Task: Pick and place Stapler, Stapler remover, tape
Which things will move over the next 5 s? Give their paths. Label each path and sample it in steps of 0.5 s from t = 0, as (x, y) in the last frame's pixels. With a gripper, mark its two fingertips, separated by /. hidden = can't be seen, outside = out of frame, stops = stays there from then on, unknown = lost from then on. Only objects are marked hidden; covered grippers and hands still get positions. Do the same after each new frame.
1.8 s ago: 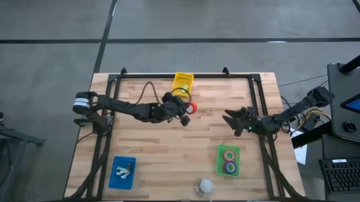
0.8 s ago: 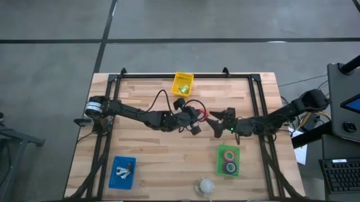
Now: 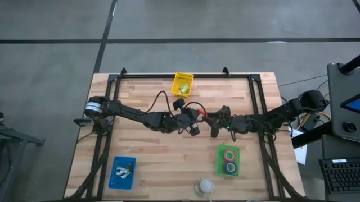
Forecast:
red tape roll: (202, 115) (204, 116) (222, 141) (227, 148) (230, 154) stops
robot's left gripper: (198, 109)/(199, 110) (195, 105)/(198, 110) (191, 103)/(195, 109) (191, 103)/(195, 109) (190, 104)/(194, 110) stops
robot's right gripper: (202, 118)/(204, 115) (205, 118)/(206, 116) (223, 139)/(223, 137) (233, 151)/(235, 150) (230, 153)/(232, 152) (228, 154)/(231, 152) (233, 153)/(236, 150) (234, 143)/(237, 140) (234, 145)/(237, 141) stops

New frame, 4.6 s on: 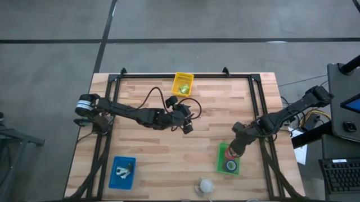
robot's left gripper: (189, 105)/(192, 111) (189, 105)/(192, 112) (188, 106)/(192, 112) (190, 114)/(191, 118) (184, 122)/(184, 122) (164, 120)/(164, 120) (153, 120)/(153, 120) (147, 119)/(147, 119) stops
robot's right gripper: (236, 145)/(236, 145) (236, 145)/(236, 145) (233, 145)/(233, 145) (216, 134)/(216, 134) (210, 126)/(210, 126) (214, 123)/(214, 123) (220, 119)/(220, 119) (224, 117)/(224, 117) stops

